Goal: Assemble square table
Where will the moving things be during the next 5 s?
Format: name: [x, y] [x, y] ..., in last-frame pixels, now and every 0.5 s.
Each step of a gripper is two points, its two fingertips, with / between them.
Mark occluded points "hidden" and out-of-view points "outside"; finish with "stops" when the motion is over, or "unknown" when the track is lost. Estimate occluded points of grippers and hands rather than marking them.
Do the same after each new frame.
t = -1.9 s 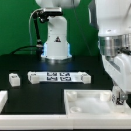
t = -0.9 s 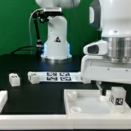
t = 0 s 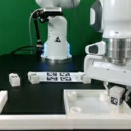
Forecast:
gripper: [114, 97]/[124, 99] [121, 97]/[125, 102] [122, 98]/[123, 102] [124, 87]/[129, 96] [128, 75]/outside [122, 71]/outside [114, 68]/[129, 72] [111, 71]/[129, 72] [102, 72]/[120, 71] [94, 74]/[110, 72] [87, 74]/[102, 72]

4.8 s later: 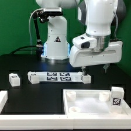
white table leg with marker: [85, 78] [85, 78] [85, 78] [85, 78] [86, 77] [85, 74] [82, 67] [80, 57] [79, 54] [80, 63] [73, 67]
gripper: [87, 75]/[102, 73] [81, 75]/[96, 72] [81, 75]/[95, 73] [81, 78]/[95, 77] [84, 78]/[90, 77] [84, 78]/[90, 77] [77, 59]/[85, 58] [77, 59]/[84, 58] [75, 49]/[83, 48] [75, 63]/[84, 61] [69, 64]/[80, 63]

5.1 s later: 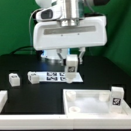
white table leg with marker: [71, 68] [67, 74] [72, 76] [72, 79] [74, 90] [78, 96] [78, 98] [76, 98] stops
gripper: [65, 65]/[75, 64] [62, 67]/[72, 67] [67, 71]/[78, 71] [67, 73]/[78, 73] [67, 85]/[78, 85] [73, 90]/[84, 90] [72, 93]/[83, 93] [71, 93]/[82, 94] [64, 93]/[88, 94] [62, 92]/[87, 91] [66, 95]/[91, 92]

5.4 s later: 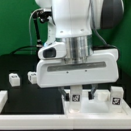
gripper: [68, 101]/[90, 99] [70, 100]/[81, 100] [70, 99]/[77, 103] [70, 98]/[74, 104] [65, 96]/[82, 102] [67, 90]/[91, 90] [72, 90]/[83, 91] [71, 90]/[76, 93] [70, 90]/[72, 93] [71, 91]/[89, 94] [68, 94]/[92, 94]

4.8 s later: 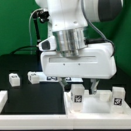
gripper: [69, 92]/[90, 93] [70, 94]/[89, 95] [74, 92]/[81, 95] [78, 93]/[80, 97] [72, 93]/[85, 99] [67, 95]/[91, 96] [72, 96]/[86, 97] [73, 93]/[79, 97] [78, 95]/[80, 99] [74, 95]/[91, 101] [64, 98]/[88, 98]

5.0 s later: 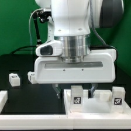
gripper: [64, 98]/[88, 98] [68, 98]/[83, 99] [70, 97]/[78, 100] [72, 96]/[73, 101] [74, 95]/[81, 101] [70, 94]/[89, 99] [68, 97]/[90, 97] [70, 96]/[80, 98] [69, 95]/[73, 98] [73, 94]/[72, 98] [75, 94]/[71, 98]

